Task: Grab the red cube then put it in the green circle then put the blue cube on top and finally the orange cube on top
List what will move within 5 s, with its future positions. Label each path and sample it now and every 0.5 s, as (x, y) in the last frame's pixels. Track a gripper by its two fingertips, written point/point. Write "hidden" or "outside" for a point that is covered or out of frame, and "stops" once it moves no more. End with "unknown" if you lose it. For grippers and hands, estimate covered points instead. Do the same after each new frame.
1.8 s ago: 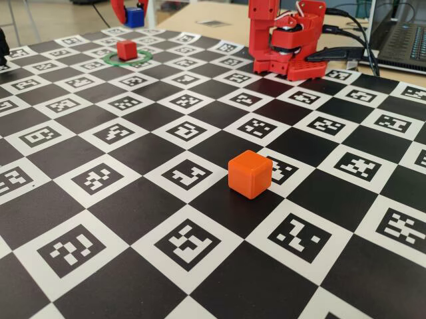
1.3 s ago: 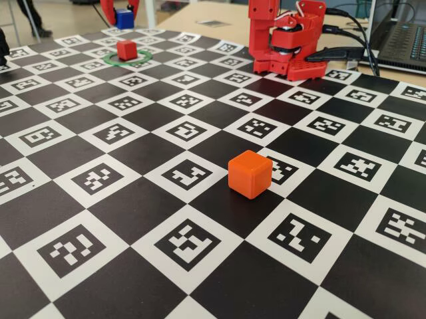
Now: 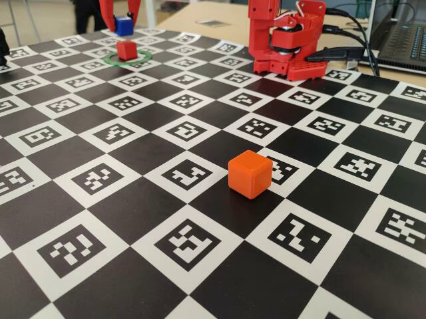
red robot gripper: (113, 31)/(132, 26) (115, 35)/(135, 29) (115, 37)/(136, 30) (116, 38)/(136, 32) (111, 39)/(135, 33) (105, 36)/(137, 31) (100, 31)/(139, 28) outside outside outside outside

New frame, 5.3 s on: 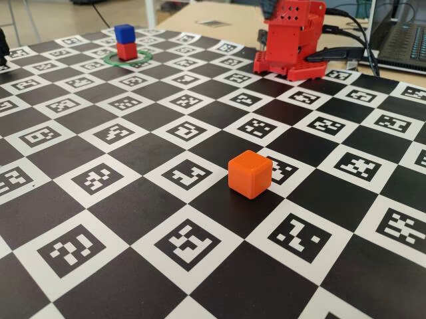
red robot gripper: (205, 0)/(268, 19) (227, 47)/(299, 54) (221, 113)/(289, 95) (220, 129)/(289, 110) (218, 134)/(290, 117) (208, 187)/(276, 155) (207, 195)/(273, 161) (205, 202)/(270, 167) (204, 206)/(268, 170) (204, 206)/(268, 170) (209, 205)/(268, 170)

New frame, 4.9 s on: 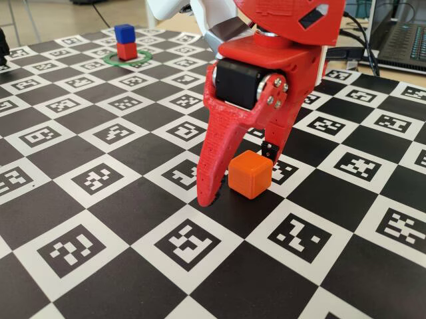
orange cube: (250, 174) (250, 174) (256, 171) (258, 159) (172, 40) hidden hidden hidden (124, 5) (124, 7) (125, 10)
red robot gripper: (206, 206)/(268, 170) (222, 201)/(268, 170) (241, 192)/(268, 170) (242, 180)/(269, 158) (155, 55)/(183, 40) outside outside outside (113, 11)/(132, 5) (113, 14)/(132, 7) (114, 17)/(134, 10)

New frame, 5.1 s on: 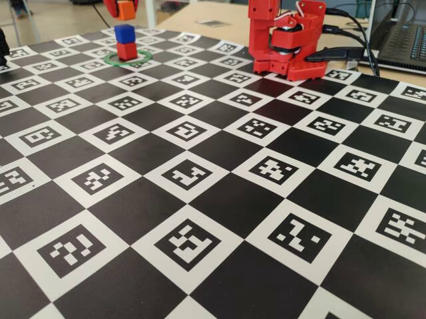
red robot gripper: (114, 17)/(134, 11) (115, 20)/(134, 14) (113, 19)/(132, 13) (112, 18)/(131, 12) (112, 18)/(131, 12) (112, 18)/(131, 12) (113, 19)/(132, 13) (114, 21)/(133, 15) (115, 22)/(134, 16) (115, 23)/(135, 17) (109, 24)/(135, 18)

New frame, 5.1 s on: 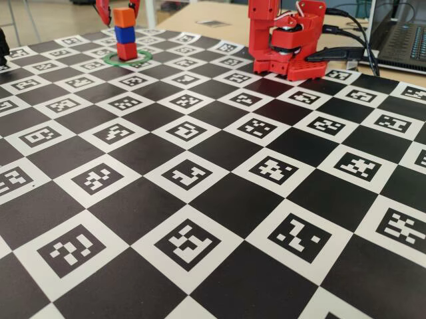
red robot gripper: (107, 25)/(135, 18) (104, 23)/(136, 18) outside outside outside outside (161, 11)/(158, 10) (219, 45)/(216, 44) (237, 73)/(234, 72) (234, 86)/(230, 85) (234, 90)/(230, 90)

